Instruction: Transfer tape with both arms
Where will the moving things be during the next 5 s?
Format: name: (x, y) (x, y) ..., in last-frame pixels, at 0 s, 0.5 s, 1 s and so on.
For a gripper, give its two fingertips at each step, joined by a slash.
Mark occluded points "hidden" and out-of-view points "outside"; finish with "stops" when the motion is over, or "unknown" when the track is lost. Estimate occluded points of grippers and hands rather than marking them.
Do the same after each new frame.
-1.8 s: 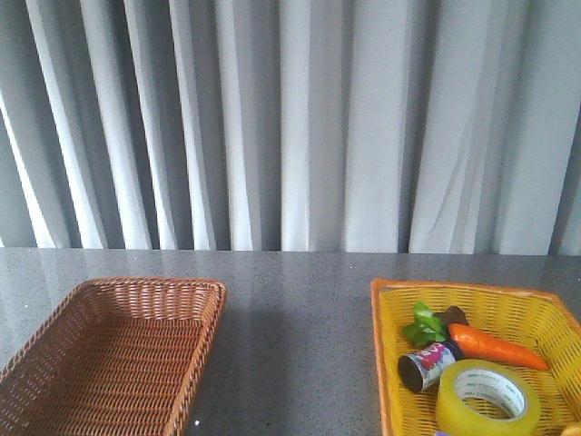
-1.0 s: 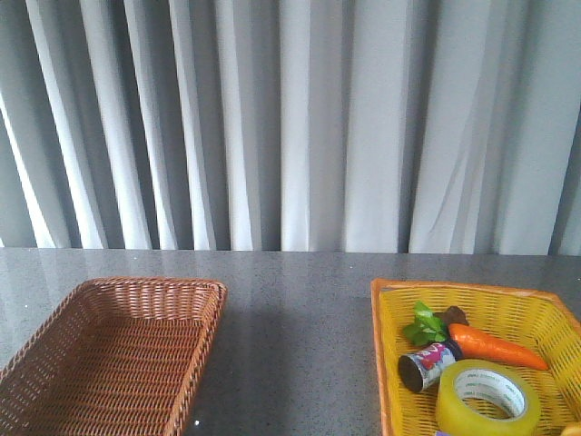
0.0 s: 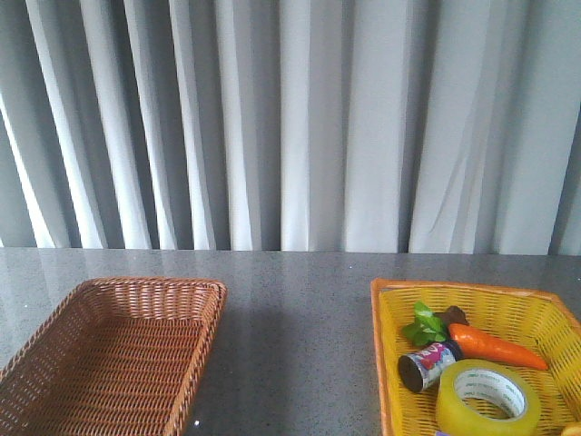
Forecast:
yellow tape roll: (488, 401) (488, 401) (488, 401) (488, 401) (488, 401) (488, 401) (488, 401) (487, 400) (484, 399) (486, 373) (449, 321)
robot's left gripper: outside outside outside outside outside/(19, 218) outside/(21, 239) outside/(22, 238) outside/(22, 238) outside/(23, 232) stops
robot's right gripper: outside outside outside (568, 270)/outside (505, 348)/(558, 338) (521, 373)/(573, 373) (508, 405)/(555, 404) (501, 405)/(543, 404) (514, 407)/(529, 406) (515, 386)/(530, 386) (503, 310)/(518, 309)

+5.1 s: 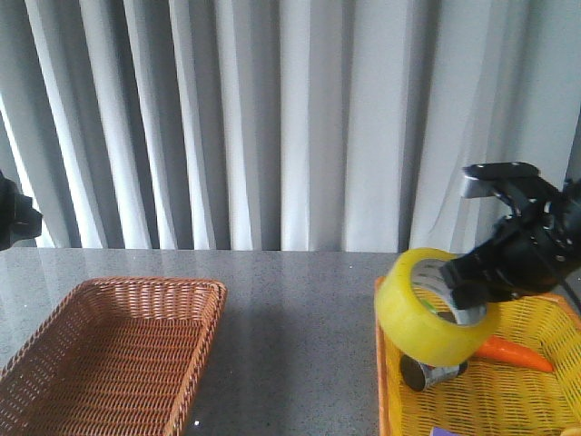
yellow tape roll: (437, 307) (296, 318) (292, 390) (297, 389) (301, 389) stops
robot's left gripper: outside/(23, 230) outside/(22, 235) outside/(22, 238) outside/(22, 239) outside/(21, 242) outside/(21, 244) outside/(21, 243) outside/(30, 213) (103, 214)/(150, 210) (252, 273)/(293, 281) (253, 334)/(294, 340)
robot's right gripper: (467, 301)/(481, 299) (309, 305)/(321, 298) (316, 380)/(327, 372) (310, 368)/(329, 358) (300, 316)/(335, 298) (422, 155)/(456, 147) outside outside stops

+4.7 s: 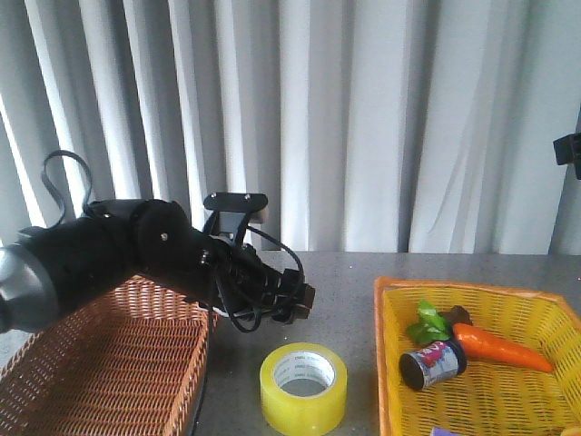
yellow tape roll: (303, 389) (303, 389) (303, 389) (303, 389) (303, 389) (304, 386) (286, 273) (151, 245) (120, 290) (134, 341) (134, 350)
robot's left gripper: (262, 299)/(303, 306) (253, 345)/(294, 351) (254, 372)/(294, 379) (262, 375)/(296, 380) (272, 375)/(286, 377) (274, 368)/(287, 371) (267, 241)/(282, 243) (108, 234)/(125, 233) (85, 285)/(100, 285) (103, 333)/(117, 334) (103, 337)/(117, 337)

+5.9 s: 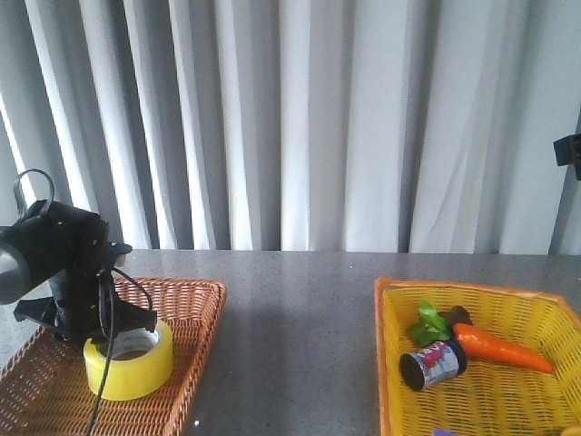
robot's left gripper: (92, 351)/(106, 352) (91, 353)/(105, 354) (79, 357)/(112, 360) (72, 243)/(109, 243) outside/(22, 88) (2, 91)/(2, 91) (1, 103)/(1, 103) outside outside outside outside

